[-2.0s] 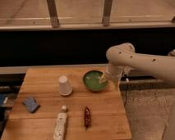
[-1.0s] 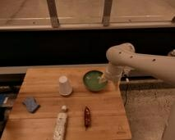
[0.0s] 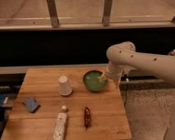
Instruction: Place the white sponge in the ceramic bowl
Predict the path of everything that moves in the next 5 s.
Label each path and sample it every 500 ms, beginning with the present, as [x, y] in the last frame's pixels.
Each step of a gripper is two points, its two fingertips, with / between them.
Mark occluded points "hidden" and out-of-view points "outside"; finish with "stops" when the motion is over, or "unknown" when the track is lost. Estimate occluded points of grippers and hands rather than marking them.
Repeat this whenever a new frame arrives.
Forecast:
robot's right gripper: [100, 82]/[116, 87] [84, 77]/[100, 79] [61, 79]/[78, 77] [50, 84]/[68, 80] [51, 85]/[68, 81] [40, 85]/[58, 78] [20, 89]/[38, 79] [19, 89]/[37, 79] [18, 97]/[34, 86] [15, 102]/[31, 91] [16, 104]/[32, 93]

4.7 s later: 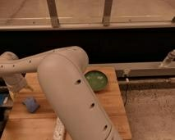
blue-grey sponge: [31, 105] [31, 105] [31, 105] [31, 105] [31, 105] [28, 108] [29, 107] [29, 104] [31, 96] [36, 87] [45, 76]
robot's right gripper: [15, 102]/[31, 91] [18, 107]/[33, 96] [18, 111]/[33, 101] [17, 114]/[32, 104] [20, 112]/[31, 105] [25, 108]/[26, 107] [24, 109]/[26, 108] [24, 104]/[25, 103] [24, 99]/[25, 98] [30, 86]/[31, 86] [41, 74]/[42, 73]

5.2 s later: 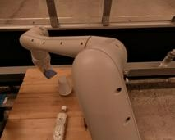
blue-grey sponge: [49, 73] [49, 73] [54, 68] [63, 60] [75, 64] [82, 69] [89, 72] [91, 74] [93, 74] [94, 75] [94, 77]
robot's right gripper: [44, 71]/[45, 71] [43, 72]/[45, 71] [49, 66]/[50, 66] [58, 58]/[59, 57] [72, 61]/[73, 61] [78, 65]/[79, 65] [86, 69]/[87, 69] [90, 71]/[91, 71] [89, 71]/[90, 71] [90, 71]/[91, 71] [92, 73]/[93, 73]

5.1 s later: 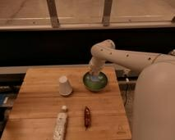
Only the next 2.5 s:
blue-grey sponge: [95, 77] [94, 78] [94, 78] [94, 78] [94, 78] [93, 80]
robot's right gripper: [92, 73]/[93, 74] [88, 74]/[94, 76] [88, 74]/[95, 76] [89, 74]/[93, 75] [88, 74]/[95, 76] [83, 72]/[99, 77]

